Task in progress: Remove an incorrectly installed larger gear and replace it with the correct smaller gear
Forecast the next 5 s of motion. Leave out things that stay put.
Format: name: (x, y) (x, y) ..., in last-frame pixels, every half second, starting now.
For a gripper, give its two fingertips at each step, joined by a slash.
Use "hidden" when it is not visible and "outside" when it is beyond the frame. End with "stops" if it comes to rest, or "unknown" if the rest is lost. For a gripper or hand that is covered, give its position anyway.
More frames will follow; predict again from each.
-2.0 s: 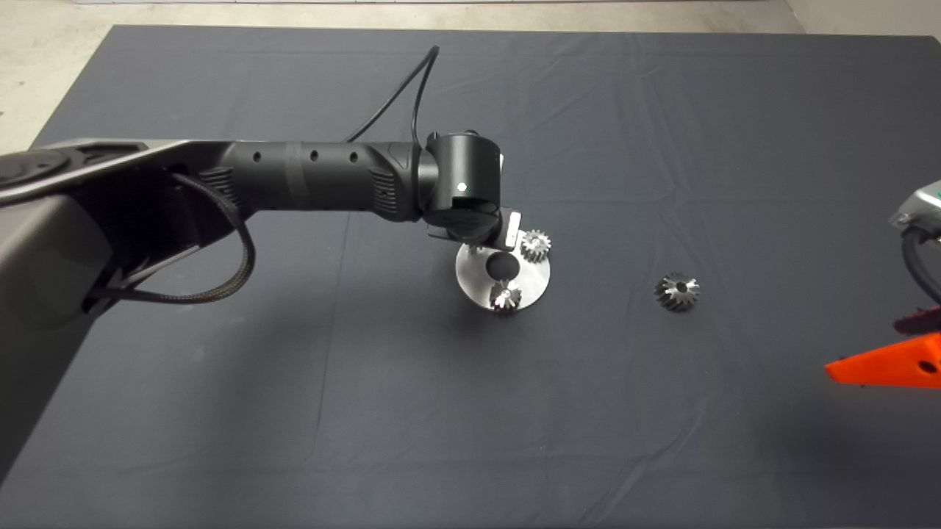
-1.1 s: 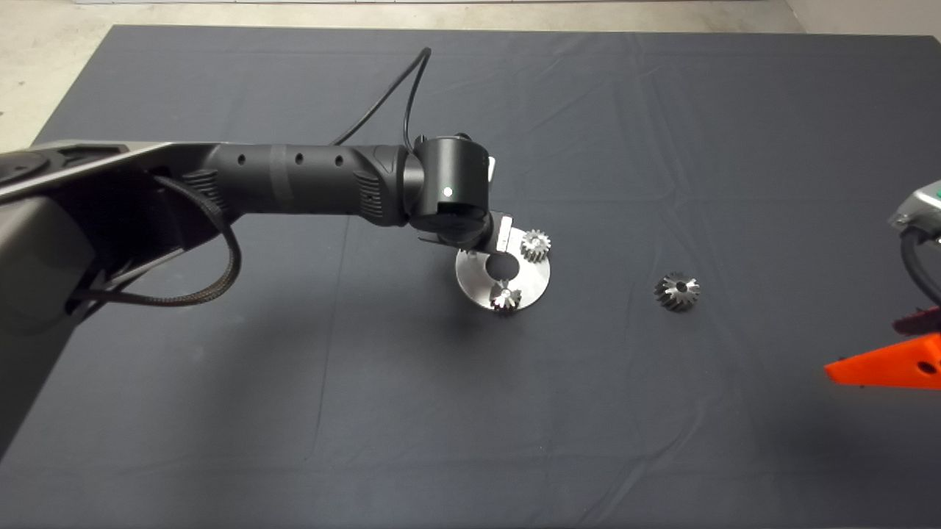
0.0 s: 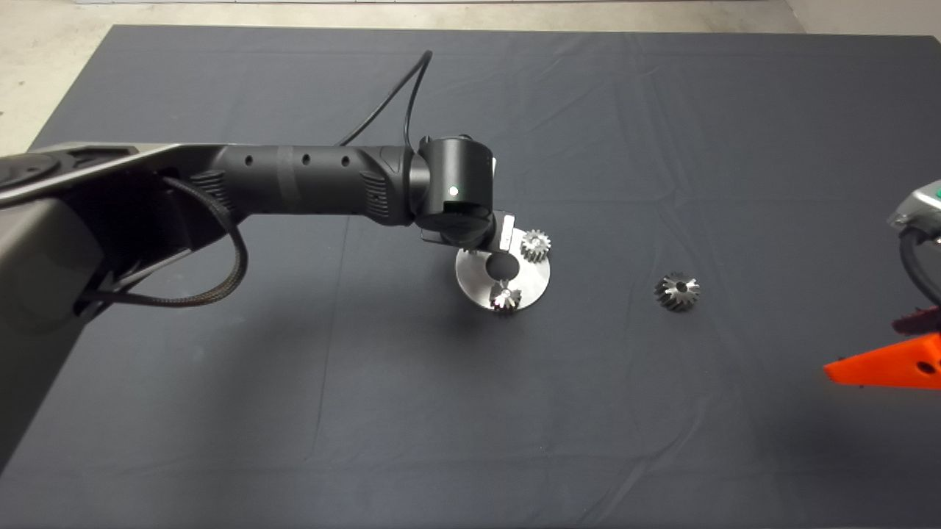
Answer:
right gripper: (823, 367)/(892, 325) (822, 367)/(891, 325) (819, 369)/(887, 323) (815, 370)/(882, 323) (811, 371)/(877, 322) stops

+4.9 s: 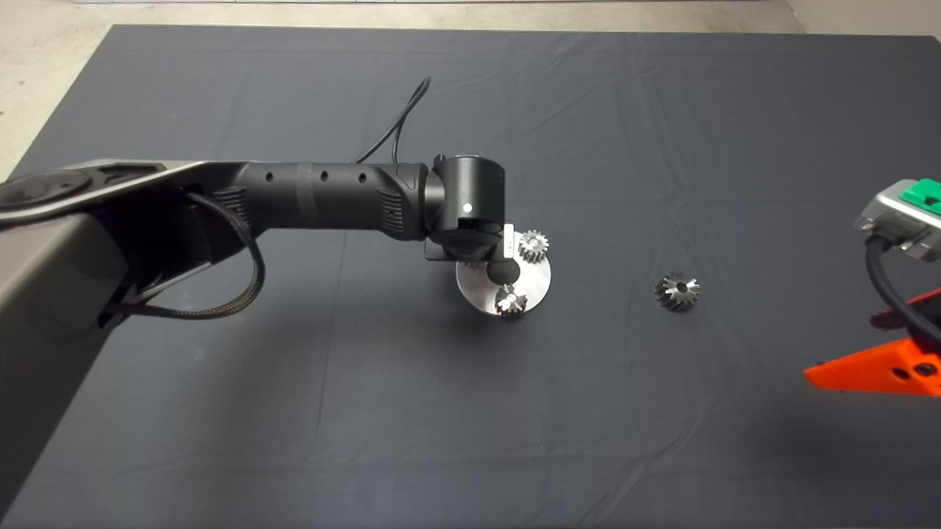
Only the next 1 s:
left gripper: (454, 251)/(487, 251) (447, 248)/(497, 249) (451, 204)/(518, 207)

